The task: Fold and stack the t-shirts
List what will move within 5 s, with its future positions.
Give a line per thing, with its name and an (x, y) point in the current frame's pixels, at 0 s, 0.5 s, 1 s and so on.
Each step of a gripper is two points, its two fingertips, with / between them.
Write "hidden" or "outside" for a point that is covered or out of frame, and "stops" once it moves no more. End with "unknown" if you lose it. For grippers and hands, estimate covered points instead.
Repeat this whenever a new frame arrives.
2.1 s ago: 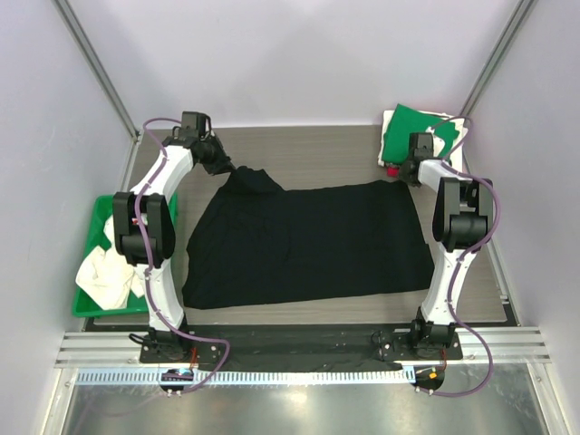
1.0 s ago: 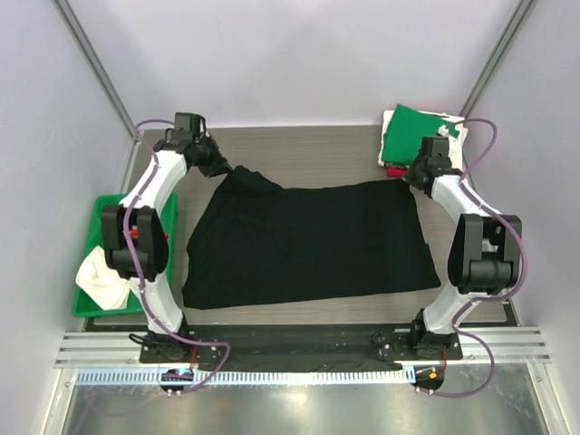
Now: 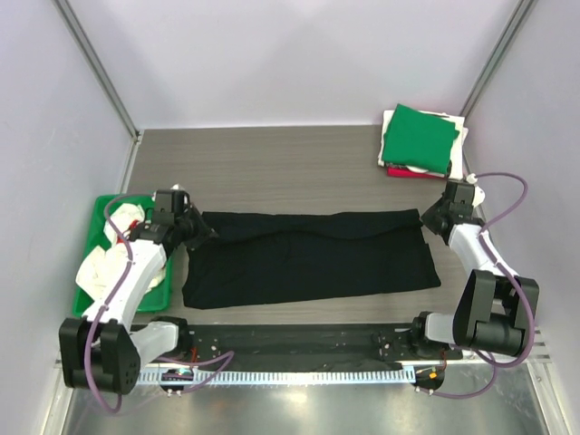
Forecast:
black t-shirt: (308, 257) (308, 260) (308, 260) (308, 260) (304, 250) (296, 243) (299, 243) (301, 243) (300, 243) stops
robot's left gripper: (217, 235)/(217, 235) (213, 249)/(214, 249) (207, 266)/(217, 256) (225, 256)/(233, 249) (235, 227)/(243, 221) (273, 165)/(278, 161) (262, 152)/(281, 146) (248, 271)/(267, 265) (245, 211)/(261, 201) (265, 179)/(277, 171) (278, 181)/(293, 172)
robot's right gripper: (426, 220)/(426, 220) (430, 225)/(430, 225) (420, 214)/(436, 231) (375, 221)/(392, 232) (362, 243)/(376, 251) (303, 301)/(318, 304) (294, 228)/(310, 232) (326, 221)/(347, 227) (336, 255)/(355, 260) (322, 274)/(337, 280) (310, 281)/(330, 287)

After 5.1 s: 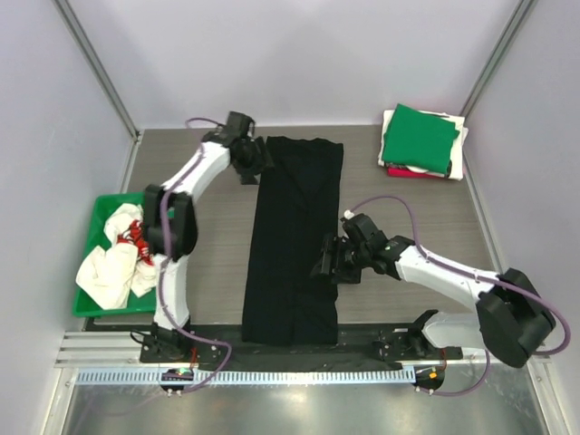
black t-shirt: (295, 242) (295, 242) (295, 242) (295, 242) (295, 242) (296, 233) (297, 212) (298, 202) (298, 199) (299, 193) (299, 193)
robot's left gripper: (260, 182)/(276, 173) (229, 274)/(247, 267) (235, 307)/(249, 301) (242, 324)/(251, 320) (244, 331)/(246, 330) (255, 309)/(255, 309) (260, 250)/(260, 250) (263, 201)/(263, 201) (264, 190)/(264, 190) (267, 165)/(267, 165) (269, 171)/(270, 171)
robot's right gripper: (311, 275)/(331, 281) (327, 324)/(346, 327) (321, 325)/(334, 328) (318, 337)/(333, 341) (325, 342)/(332, 344) (325, 327)/(325, 327) (322, 256)/(322, 257) (334, 218)/(334, 218) (330, 204)/(330, 204) (331, 178)/(332, 178) (329, 183)/(331, 183)

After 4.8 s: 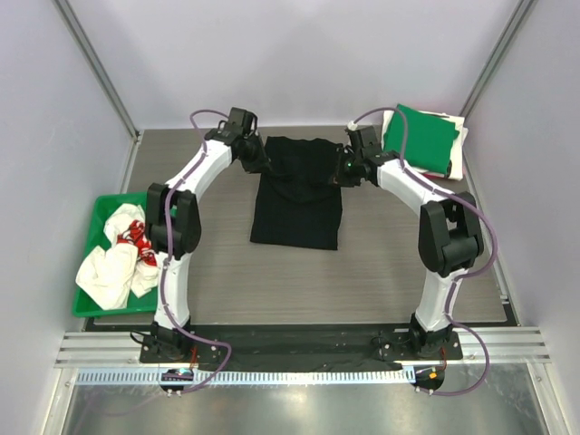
black t-shirt: (299, 193) (299, 193) (299, 193) (299, 193) (299, 193) (298, 197) (293, 220) (283, 233) (275, 231) (271, 222) (268, 217)
robot's left gripper: (271, 170)/(271, 170) (248, 157)/(260, 149) (236, 213)/(249, 205) (240, 249)/(252, 242) (249, 242)/(256, 237) (258, 240)/(258, 240) (254, 258)/(254, 258) (236, 238)/(236, 238) (229, 214)/(229, 214) (224, 195)/(224, 195) (231, 186)/(231, 185)
robot's right gripper: (330, 184)/(330, 184) (320, 144)/(343, 151) (328, 218)/(352, 224) (322, 244)/(341, 249) (329, 244)/(336, 247) (333, 246)/(333, 246) (335, 266)/(335, 267) (332, 236)/(332, 236) (326, 209)/(327, 209) (315, 187)/(315, 187) (310, 186)/(311, 186)

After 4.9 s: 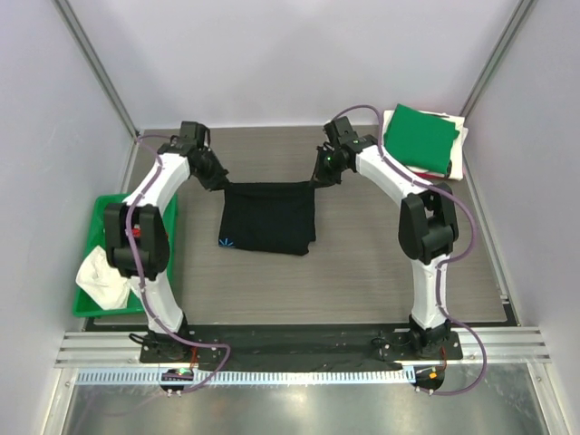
black t-shirt: (268, 217) (268, 217) (269, 218) (271, 220) (267, 223) (264, 225) (264, 224) (264, 225) (264, 225) (271, 227) (277, 241)
robot's left gripper: (230, 186)/(230, 186) (222, 183)/(238, 173) (217, 213)/(232, 204) (226, 241)/(237, 234) (225, 246)/(229, 243) (216, 204)/(229, 196) (237, 214)/(246, 208) (228, 210)/(245, 202) (227, 231)/(244, 223) (233, 244)/(248, 236) (215, 232)/(239, 225)
robot's right gripper: (311, 187)/(311, 187) (299, 160)/(316, 164) (290, 225)/(300, 226) (304, 241)/(309, 243) (315, 262)/(319, 263) (286, 211)/(292, 213) (298, 200)/(303, 203) (303, 197)/(314, 203) (276, 232)/(284, 235) (295, 251)/(301, 254) (317, 244)/(336, 254)

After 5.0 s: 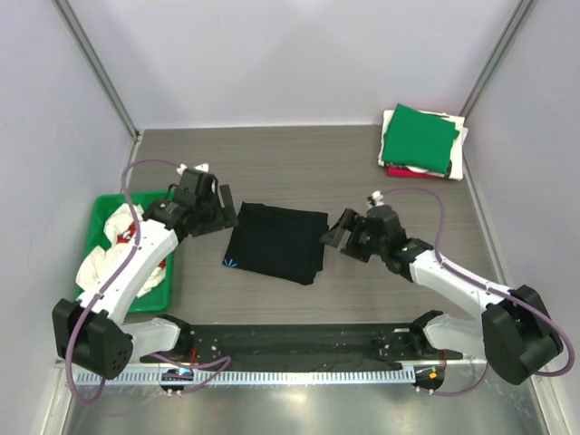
black t-shirt: (277, 242) (277, 242) (276, 243) (277, 242) (310, 220) (348, 193) (385, 166) (400, 144) (408, 132) (417, 128) (420, 130)
robot's left gripper: (213, 228)/(237, 222) (194, 240)/(220, 236) (193, 239)/(219, 235) (188, 240)/(215, 235) (187, 243)/(214, 238) (188, 243)/(214, 238) (192, 245)/(217, 241) (193, 246)/(217, 242) (194, 247)/(218, 243) (196, 248)/(220, 245) (198, 250)/(221, 247)
robot's right gripper: (320, 241)/(340, 251) (321, 225)/(340, 235) (305, 223)/(317, 229) (308, 235)/(309, 236) (341, 197)/(342, 197) (368, 175)/(370, 175) (400, 146)/(402, 146) (420, 118)/(422, 117) (428, 107)/(430, 107) (442, 103)/(443, 103) (450, 105)/(452, 105)

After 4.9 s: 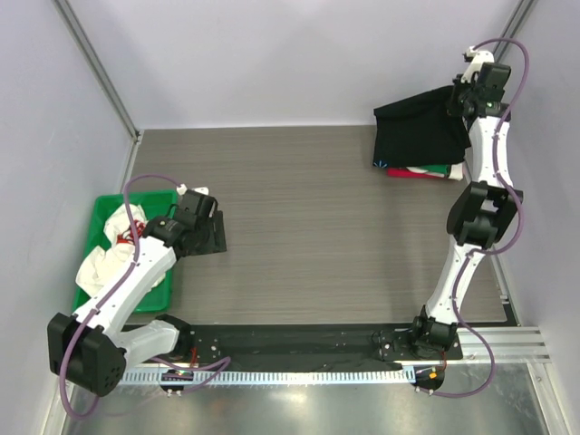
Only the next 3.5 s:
robot's left gripper: (198, 250)/(221, 247) (198, 250)/(222, 247) (196, 247)/(221, 244) (192, 244)/(218, 240) (191, 243)/(217, 240) (192, 244)/(218, 240) (189, 244)/(218, 239) (186, 243)/(215, 238)
robot's right gripper: (449, 104)/(451, 104) (447, 110)/(468, 117) (464, 72)/(493, 86) (413, 77)/(447, 87) (404, 148)/(439, 155) (361, 216)/(387, 219) (317, 239)/(345, 230) (297, 246)/(327, 231)

